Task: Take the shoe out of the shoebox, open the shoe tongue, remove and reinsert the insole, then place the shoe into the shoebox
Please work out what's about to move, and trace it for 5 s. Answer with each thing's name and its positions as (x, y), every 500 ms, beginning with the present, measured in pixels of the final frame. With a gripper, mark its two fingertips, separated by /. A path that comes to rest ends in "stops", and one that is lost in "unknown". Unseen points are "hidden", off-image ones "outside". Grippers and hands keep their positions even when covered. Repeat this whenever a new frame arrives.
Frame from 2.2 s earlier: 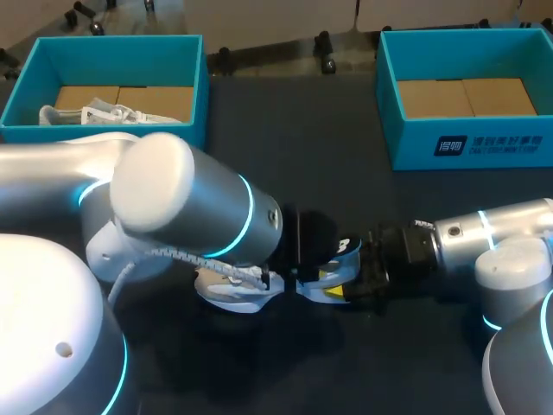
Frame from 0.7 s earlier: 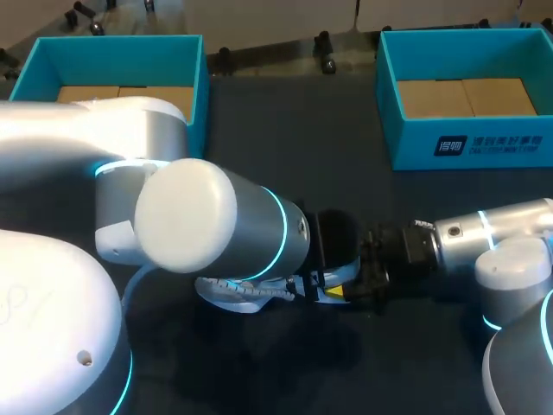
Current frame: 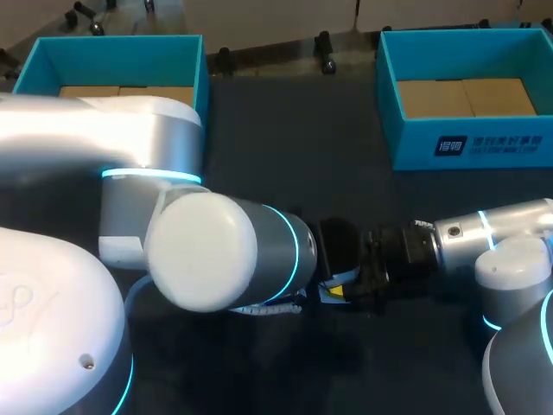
robot's left gripper: (323, 247)/(328, 267) (328, 242)/(334, 260) (333, 241)/(339, 256) (338, 244)/(339, 245) (333, 248)/(334, 251) (321, 242)/(326, 257) (320, 248)/(325, 262) (327, 248)/(332, 261) (337, 248)/(337, 249) (329, 251)/(329, 252) (320, 249)/(328, 269)

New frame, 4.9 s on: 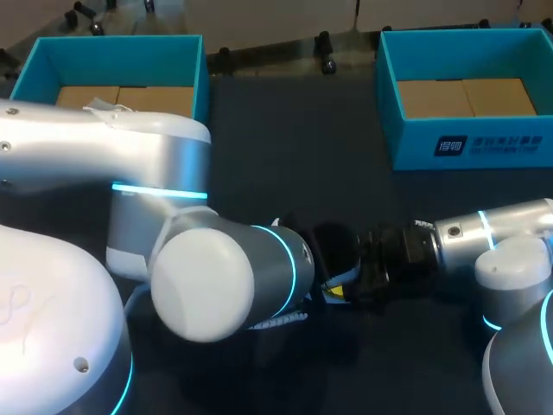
robot's left gripper: (321, 248)/(328, 266) (320, 257)/(328, 277) (326, 262)/(334, 281) (329, 261)/(337, 276) (325, 259)/(332, 271) (324, 256)/(329, 266) (328, 258)/(329, 259) (326, 256)/(330, 264) (327, 253)/(335, 269) stops

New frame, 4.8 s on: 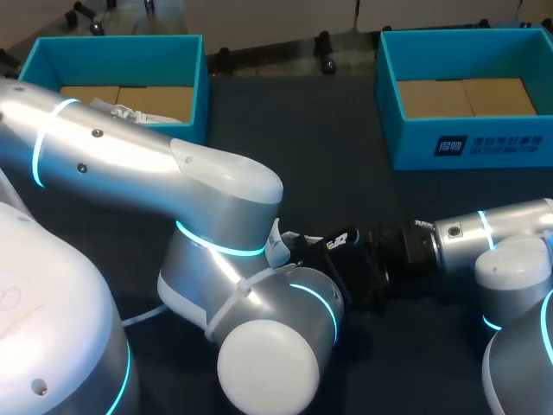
blue and black insole: (289, 264) (289, 264) (289, 264) (290, 263) (292, 262) (296, 263) (298, 263) (299, 263) (301, 262) (306, 260) (320, 254)
robot's left gripper: (328, 252)/(336, 267) (327, 249)/(336, 264) (326, 248)/(336, 263) (329, 246)/(337, 259) (337, 249)/(339, 252) (338, 246)/(342, 252) (328, 243)/(338, 258) (324, 245)/(332, 261) (332, 251)/(336, 260) (341, 251)/(342, 253) (346, 241)/(347, 243)

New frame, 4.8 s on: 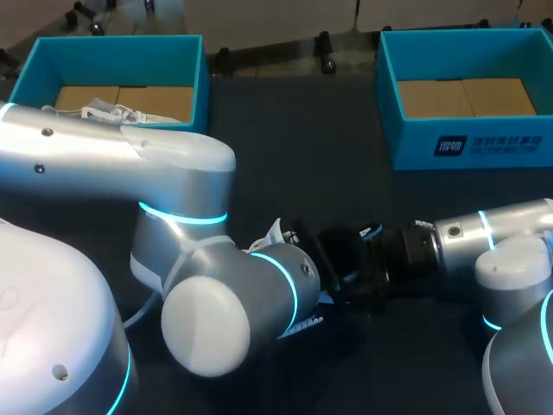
blue and black insole: (314, 259) (329, 246) (339, 235) (346, 224) (337, 208) (323, 190) (321, 181) (322, 153) (318, 120) (294, 105) (285, 105)
robot's left gripper: (342, 247)/(343, 249) (354, 229)/(356, 231) (372, 220)/(373, 222) (378, 192)/(380, 193) (379, 173)/(381, 174) (348, 153)/(349, 154) (343, 147)/(344, 148) (348, 113)/(349, 114) (323, 80)/(323, 81) (284, 66)/(284, 67) (278, 63)/(278, 64)

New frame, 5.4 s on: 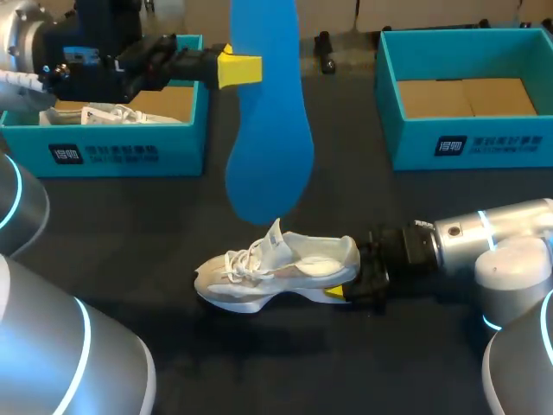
blue and black insole: (269, 108) (263, 113) (257, 117) stops
robot's right gripper: (324, 291)/(321, 257) (324, 291)/(321, 257) (324, 291)/(321, 257) (327, 290)/(323, 250) (338, 294)/(332, 255) (344, 277)/(343, 243) (340, 274)/(340, 242) (334, 272)/(336, 238) (328, 272)/(334, 236) (326, 271)/(333, 235) (326, 255)/(336, 221)

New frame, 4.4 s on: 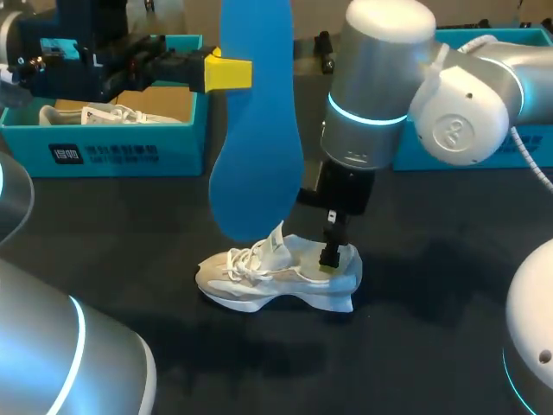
white sneaker: (279, 275) (279, 275) (279, 275) (279, 275) (278, 275) (275, 273) (272, 271) (267, 271) (265, 271) (275, 270) (285, 269)
robot's right gripper: (327, 271)/(333, 235) (325, 262)/(333, 228) (319, 245)/(328, 213) (309, 262)/(319, 230) (308, 268)/(316, 240) (307, 266)/(310, 256) (304, 256)/(305, 255) (297, 264)/(298, 263) (293, 281)/(295, 280) (303, 285)/(305, 284) (309, 286)/(311, 286)

